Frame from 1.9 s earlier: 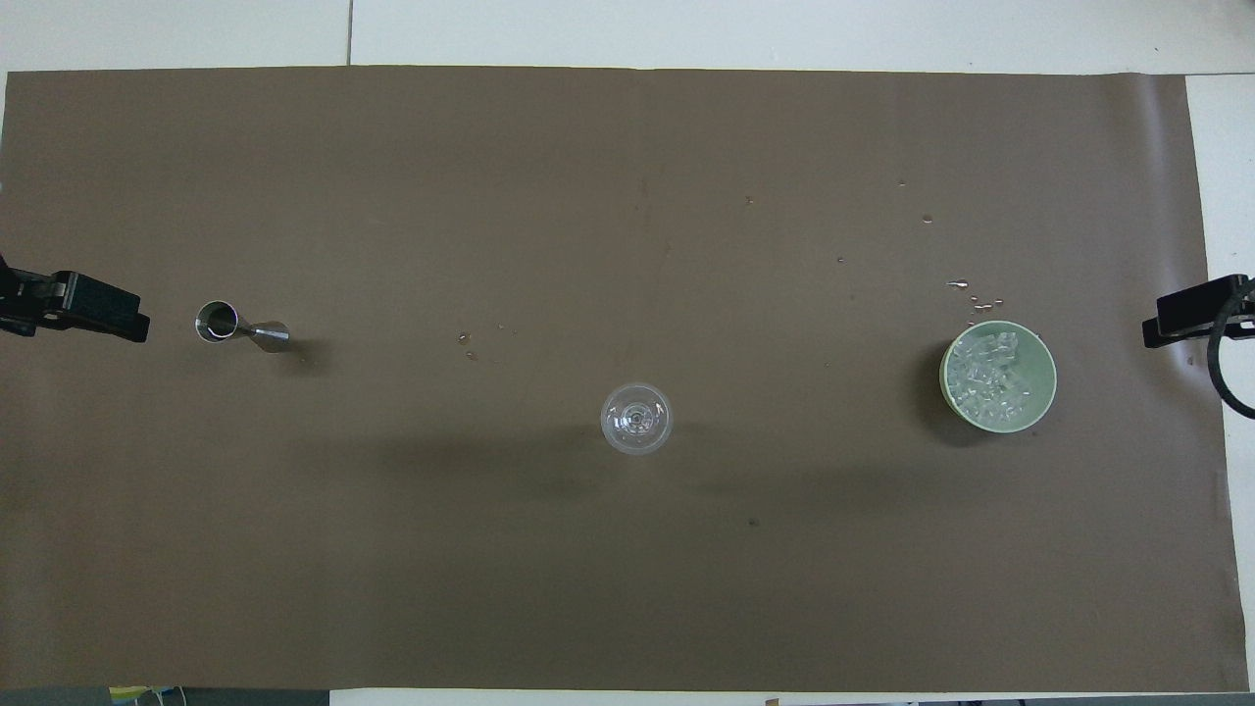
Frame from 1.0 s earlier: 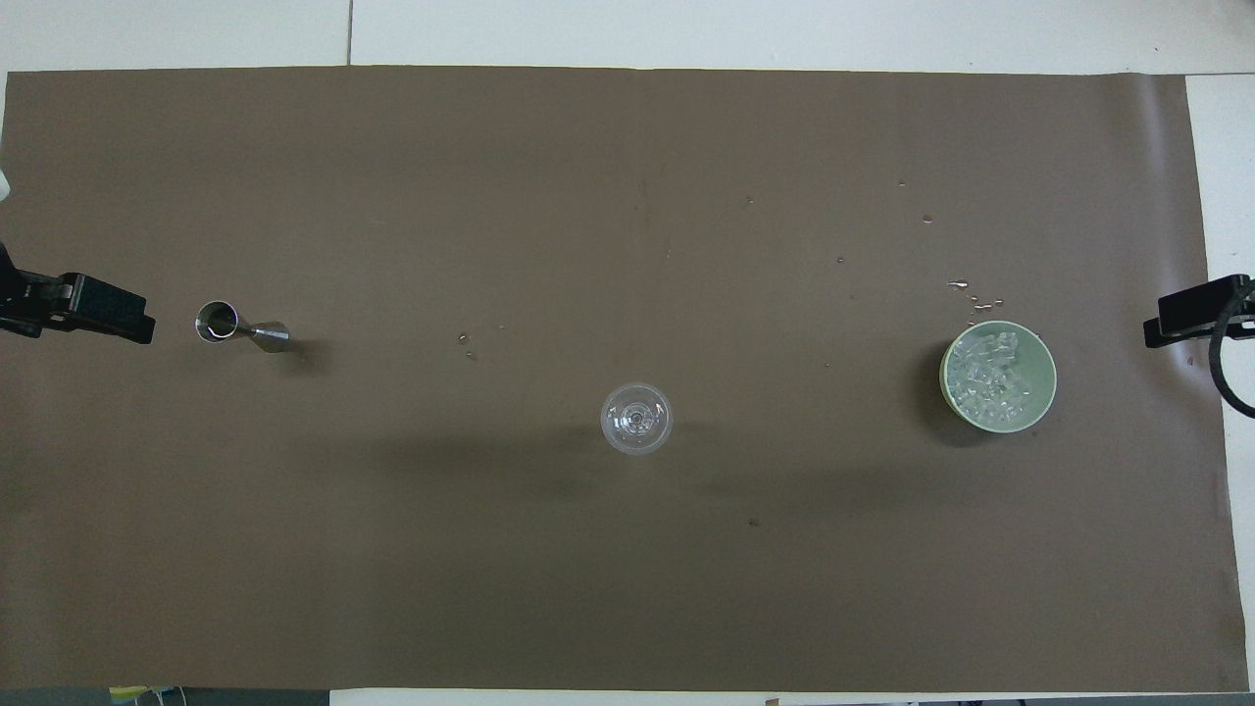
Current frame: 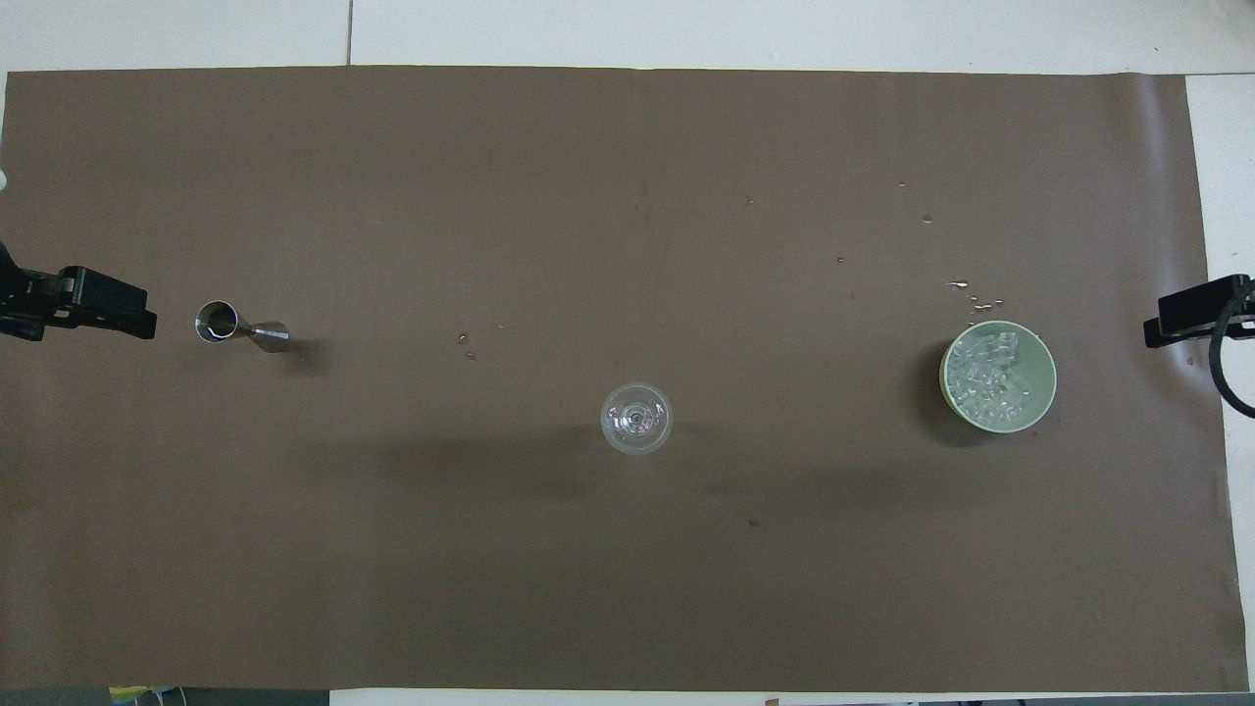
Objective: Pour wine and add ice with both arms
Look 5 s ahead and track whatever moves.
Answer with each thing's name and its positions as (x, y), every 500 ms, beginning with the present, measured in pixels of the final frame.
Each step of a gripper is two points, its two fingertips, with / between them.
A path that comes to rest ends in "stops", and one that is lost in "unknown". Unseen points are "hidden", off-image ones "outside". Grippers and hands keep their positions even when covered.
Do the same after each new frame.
steel jigger: (243, 328) (243, 328) (243, 328) (243, 328) (243, 328) (243, 328) (243, 328) (243, 328) (242, 326) (240, 321) (292, 304)
robot's left gripper: (144, 325)/(39, 329) (148, 281)/(79, 353) (141, 232)/(125, 317) (151, 252)/(149, 325) (197, 284)/(204, 350) (212, 291)/(225, 357) (252, 289)/(269, 354) (242, 290)/(260, 354) (244, 293)/(260, 349) (257, 310)/(261, 326) (298, 290)/(301, 309)

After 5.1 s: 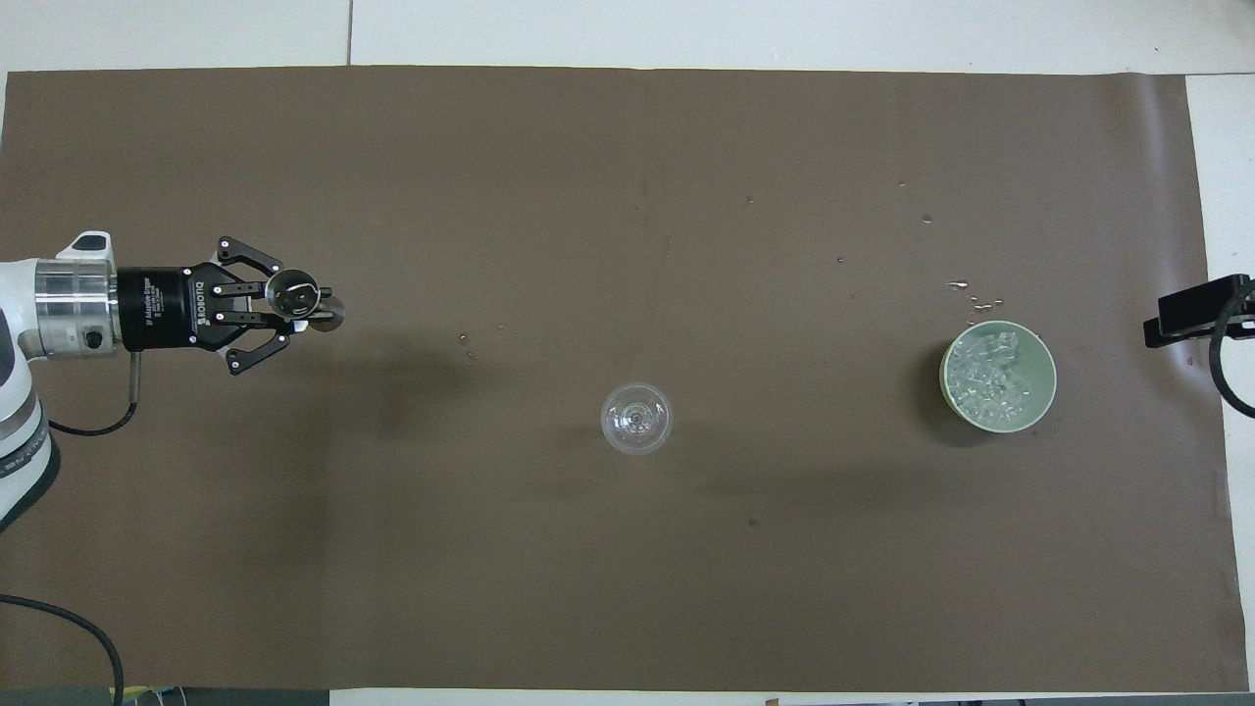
steel jigger: (306, 300) (445, 345) (551, 403) (583, 395) (596, 414) (602, 419) (613, 413) (619, 410) (621, 410) (622, 412) (593, 378)
robot's left gripper: (326, 292)/(328, 311) (465, 337)/(463, 359) (548, 394)/(545, 415) (568, 381)/(567, 402) (572, 397)/(568, 417) (568, 391)/(562, 411) (574, 377)/(568, 396) (576, 372)/(568, 390) (577, 368)/(568, 386) (581, 374)/(573, 392) (564, 354)/(562, 375)

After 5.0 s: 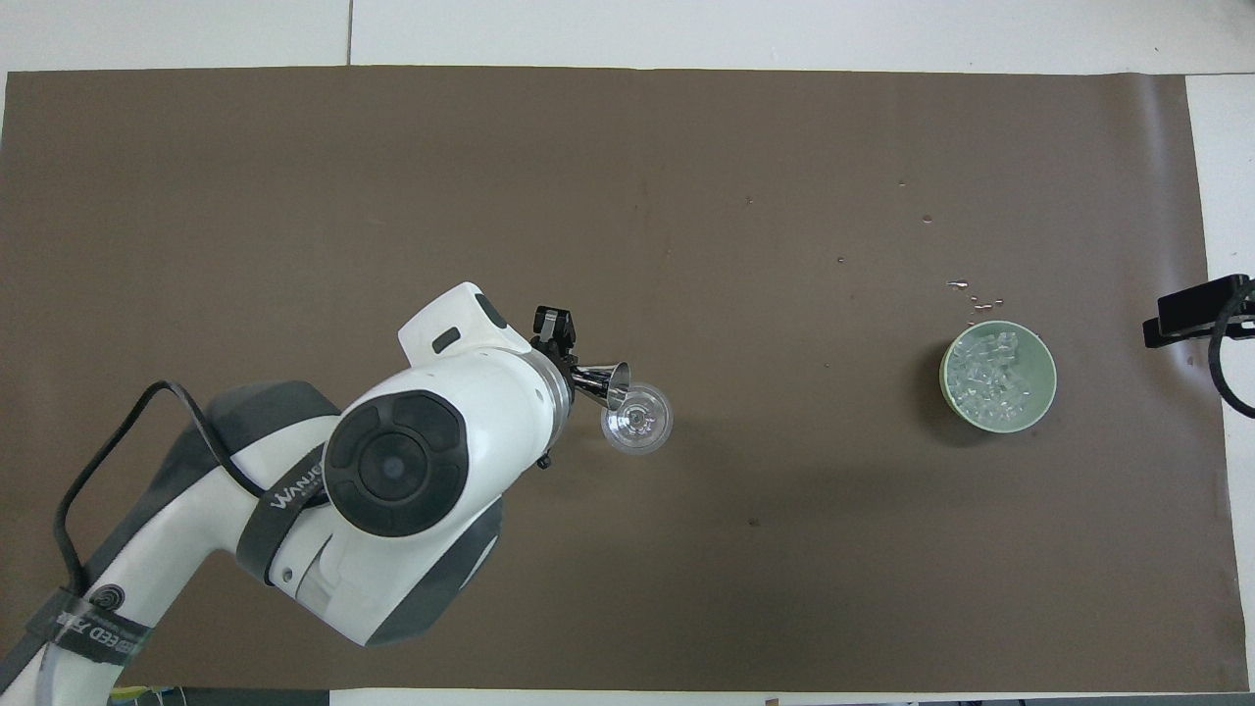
steel jigger: (598, 382) (496, 295) (379, 261) (298, 279) (246, 292) (245, 301) stops
robot's left gripper: (567, 357)/(564, 377) (478, 284)/(479, 304) (379, 257)/(383, 277) (311, 273)/(314, 291) (263, 284)/(267, 300) (263, 293)/(268, 308) (253, 281)/(268, 325) (193, 279)/(197, 351) (194, 257)/(148, 317) (195, 260)/(114, 283) (209, 269)/(116, 282)
robot's right gripper: outside/(1155, 334) (1205, 348)/(1106, 345) (1100, 359)/(1019, 369) (1053, 343)/(981, 358) (1032, 362)/(967, 377) (1041, 369)/(982, 387) (1021, 364)/(967, 378) (1016, 365)/(965, 379) stops

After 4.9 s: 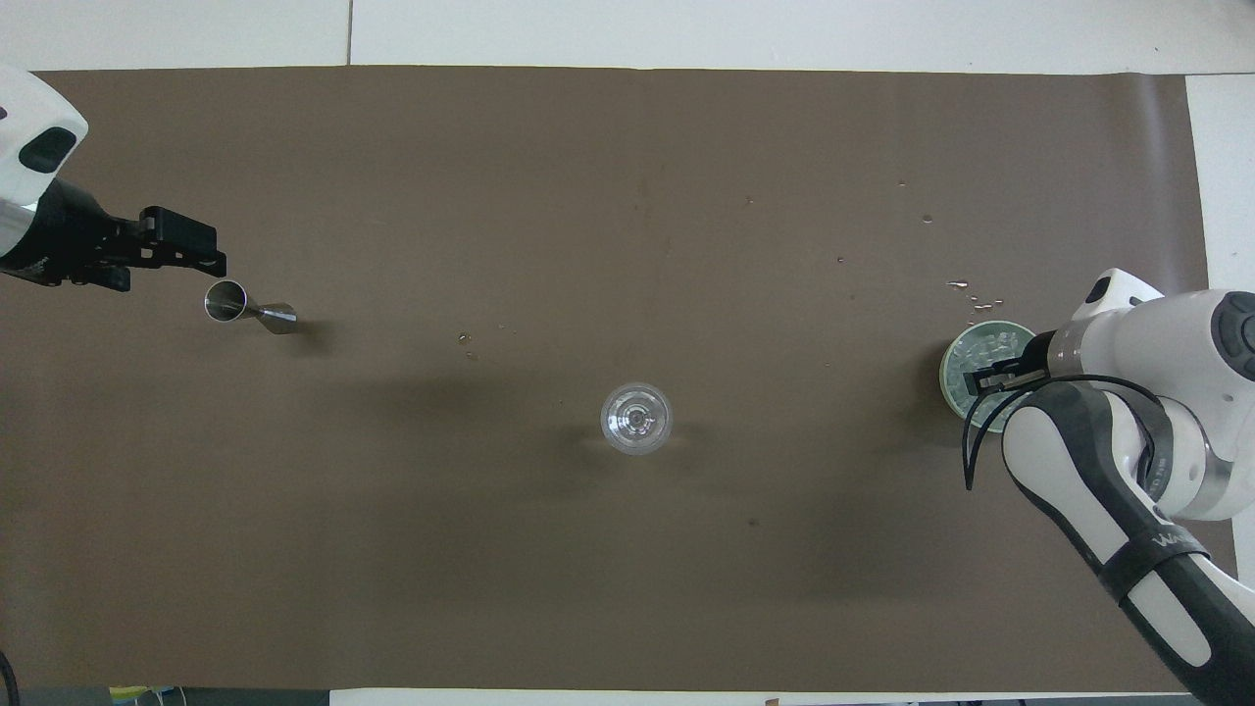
clear ice cube: (984, 386) (984, 386) (984, 386) (983, 379) (981, 337) (758, 342) hidden hidden hidden hidden (637, 418)
robot's left gripper: (216, 265)/(125, 280) (171, 310)/(70, 310) (160, 323)/(58, 321) stops
robot's right gripper: (1007, 370)/(971, 379) (1009, 372)/(977, 380) (1004, 374)/(979, 380) (1001, 371)/(981, 375) (1007, 338)/(985, 344) (813, 337)/(786, 339) (646, 381)/(620, 382) (642, 414)/(617, 415) (647, 429)/(618, 431) (667, 422)/(615, 423) (836, 348)/(740, 345)

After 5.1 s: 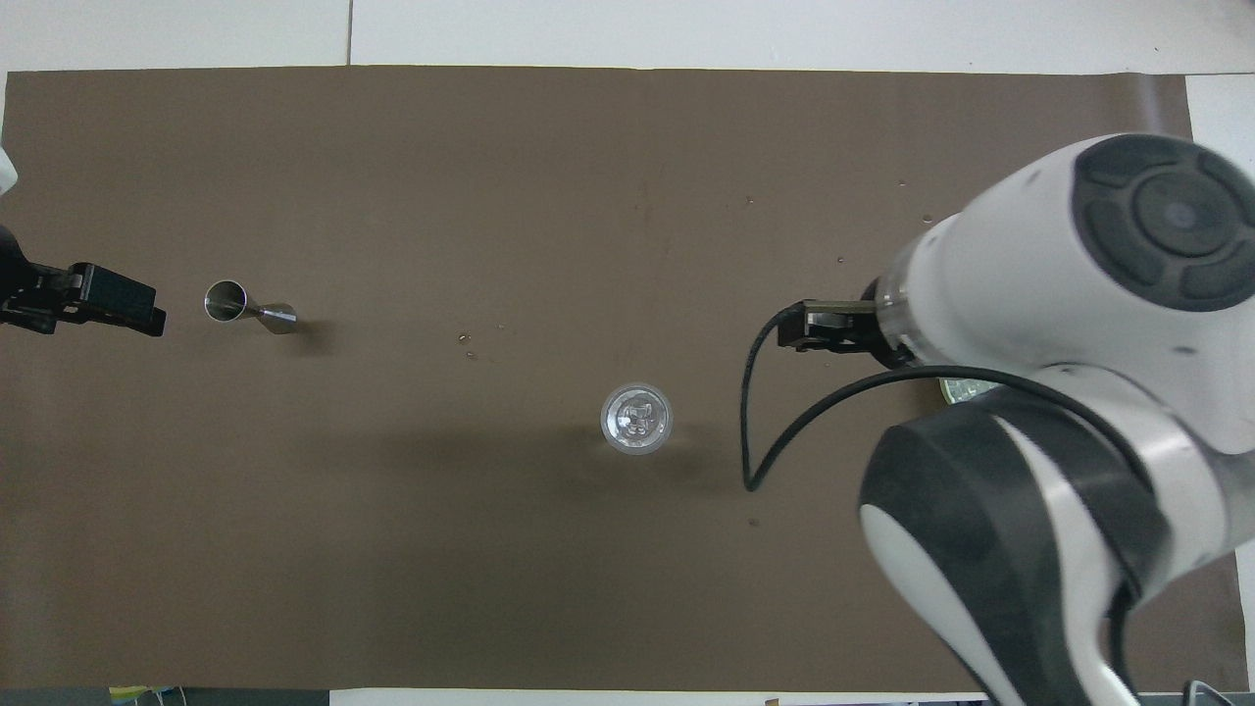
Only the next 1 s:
robot's right gripper: (903, 346)/(803, 340) (1222, 357)/(1114, 346) outside/(1160, 338)

